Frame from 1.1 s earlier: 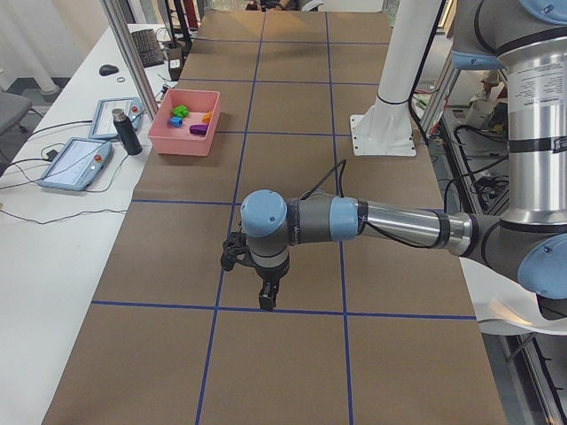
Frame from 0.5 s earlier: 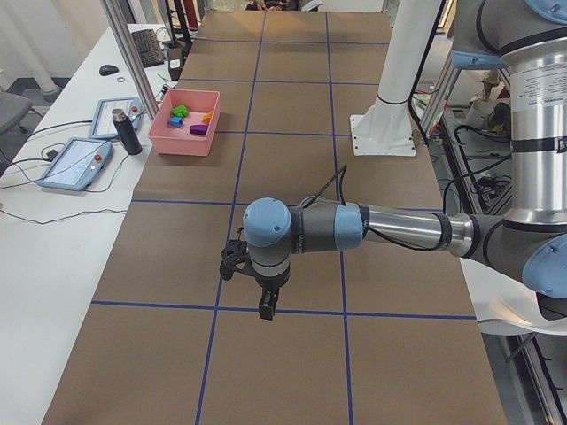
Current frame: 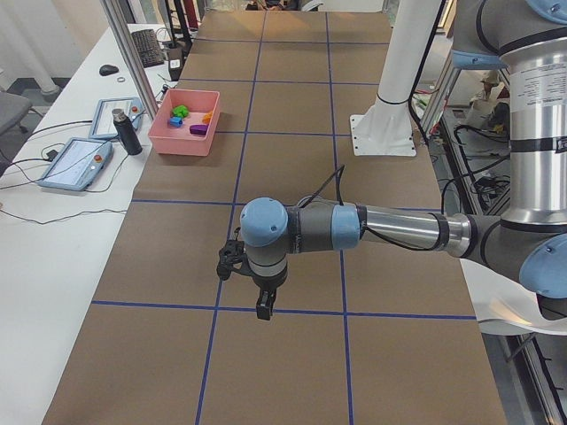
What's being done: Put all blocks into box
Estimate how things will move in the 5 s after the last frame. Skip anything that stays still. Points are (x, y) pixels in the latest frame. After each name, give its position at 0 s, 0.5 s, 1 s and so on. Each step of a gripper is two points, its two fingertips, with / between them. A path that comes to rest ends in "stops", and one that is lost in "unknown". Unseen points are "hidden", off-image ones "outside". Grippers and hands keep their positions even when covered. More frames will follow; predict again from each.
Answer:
robot's left gripper: (268, 313)/(276, 280) (267, 313)/(276, 280) (267, 311)/(274, 277) (266, 312)/(271, 279) (262, 319)/(269, 286) (261, 319)/(269, 286) (260, 318)/(268, 286) (260, 318)/(267, 285) (259, 317)/(266, 284) (258, 314)/(260, 281) (257, 313)/(258, 280)

